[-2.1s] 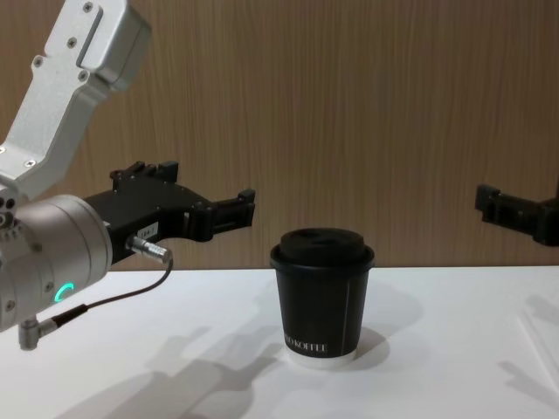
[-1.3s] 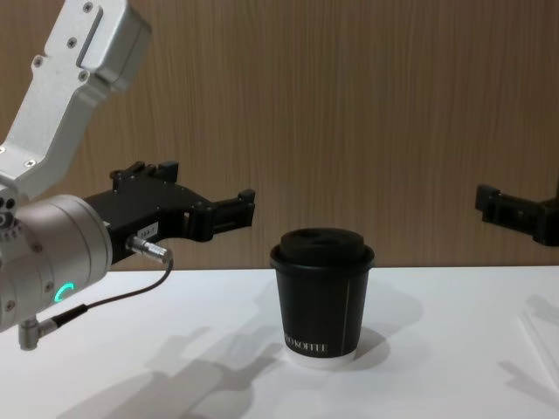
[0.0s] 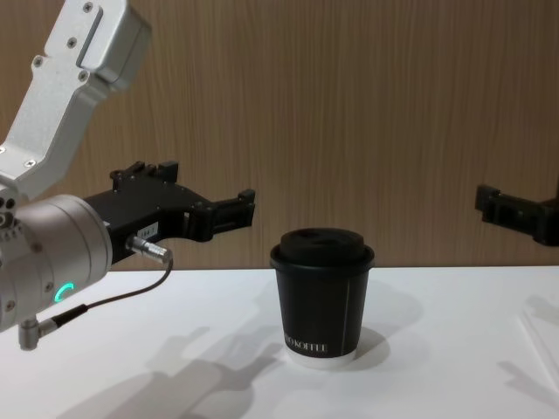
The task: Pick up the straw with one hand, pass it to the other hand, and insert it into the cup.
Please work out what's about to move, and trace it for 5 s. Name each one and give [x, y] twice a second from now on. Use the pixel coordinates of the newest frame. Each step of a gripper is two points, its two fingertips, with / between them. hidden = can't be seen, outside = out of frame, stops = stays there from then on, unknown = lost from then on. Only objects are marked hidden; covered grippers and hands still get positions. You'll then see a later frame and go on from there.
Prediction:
right gripper: [481, 197]/[557, 179] [481, 197]/[557, 179] [480, 199]/[557, 181] [480, 222]/[557, 204] [504, 268]/[557, 248] [535, 322]/[557, 298] [552, 362]/[557, 335] [557, 386]/[557, 358] [550, 392]/[557, 365] [550, 393]/[557, 368] [556, 394]/[557, 377]

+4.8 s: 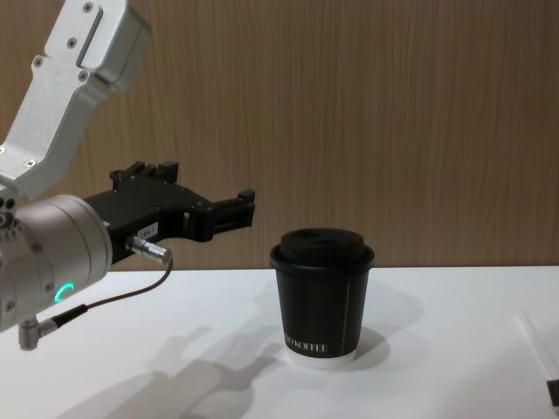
white straw: [553, 369] [557, 368] [543, 374] [556, 364] [557, 266] [557, 175] [541, 100] [489, 66] [442, 56] [414, 53] [400, 55]
left gripper: [172, 171]/[249, 203] [172, 171]/[249, 203] [172, 171]/[249, 203] [172, 171]/[249, 203] [173, 169]/[250, 202] [193, 141]/[272, 171] [214, 99]/[294, 125] [222, 89]/[304, 110] [229, 70]/[312, 73] [240, 55]/[317, 33] [256, 45]/[322, 0]
right gripper: [554, 393]/[557, 372] [557, 395]/[557, 386] [557, 403]/[557, 399] [557, 393]/[557, 388] [557, 303]/[557, 299] [557, 220]/[557, 216] [557, 141]/[557, 138] [516, 100]/[522, 99] [473, 93]/[479, 92] [445, 91]/[451, 91] [430, 93]/[436, 93]

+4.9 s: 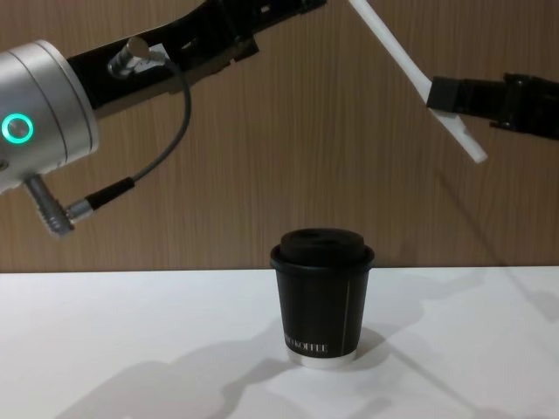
white straw: [401, 55] [395, 55] [392, 56] [389, 57] [386, 58] [392, 58] [394, 63] [384, 73] [368, 81] [339, 82] [315, 80]
left gripper: [250, 45]/[320, 0] [281, 44]/[334, 0] [305, 35]/[355, 0] [329, 26]/[377, 0] [341, 14]/[381, 0] [350, 2]/[363, 0] [353, 0]/[358, 0] [351, 3]/[356, 0] [346, 9]/[350, 5] [328, 13]/[332, 9] [312, 18]/[316, 15]
right gripper: [431, 93]/[437, 93] [425, 93]/[431, 93] [422, 93]/[428, 92] [419, 92]/[425, 92] [416, 92]/[422, 92] [419, 95]/[425, 95] [424, 100]/[430, 100] [412, 98]/[437, 101] [396, 94]/[449, 100] [386, 109]/[452, 115] [382, 137]/[449, 140]

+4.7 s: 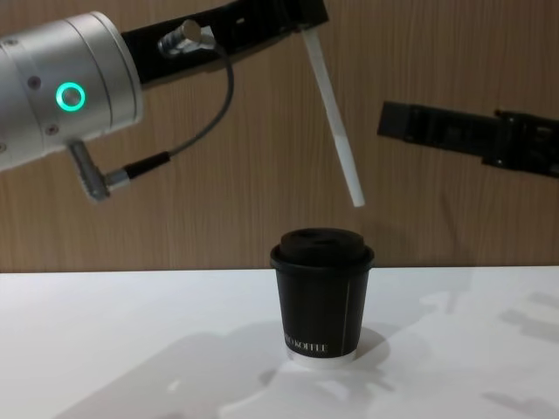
white straw: [324, 81] [310, 79] [295, 77] [280, 75] [288, 88] [295, 94] [300, 97] [303, 100] [303, 104] [302, 109] [300, 114]
left gripper: [319, 13]/[322, 10] [308, 21]/[312, 19] [297, 29]/[301, 28] [286, 37]/[291, 38] [294, 56]/[299, 58] [301, 65]/[305, 67] [306, 70]/[311, 71] [309, 73]/[314, 74] [309, 76]/[313, 78] [308, 81]/[312, 82] [306, 85]/[311, 86]
right gripper: [383, 119]/[450, 124] [382, 148]/[449, 150] [381, 178]/[449, 177] [381, 208]/[448, 203] [390, 228]/[456, 219] [395, 237]/[460, 228] [400, 242]/[464, 234] [405, 246]/[468, 238] [407, 250]/[470, 243] [414, 256]/[477, 250] [420, 262]/[483, 256]

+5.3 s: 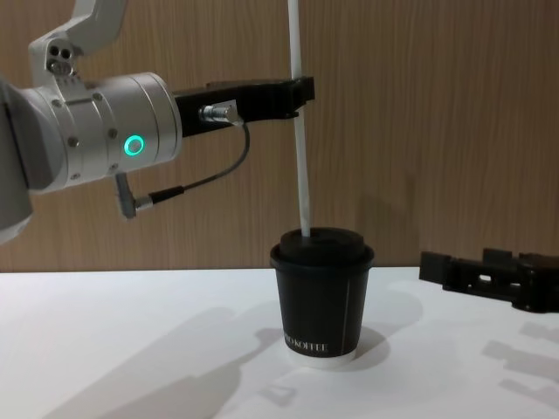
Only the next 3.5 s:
white straw: [300, 117] [301, 157] [302, 197] [303, 229] stops
left gripper: [306, 88]/[310, 89] [301, 101]/[317, 102] [297, 114]/[323, 115] [290, 122]/[330, 122] [271, 108]/[335, 105] [246, 94]/[314, 91] [220, 105]/[292, 103] [204, 132]/[282, 134]
right gripper: [424, 266]/[486, 260] [426, 268]/[489, 263] [429, 271]/[491, 266] [431, 271]/[493, 267] [432, 264]/[494, 261] [427, 258]/[489, 253] [421, 255]/[484, 247] [418, 254]/[482, 246]

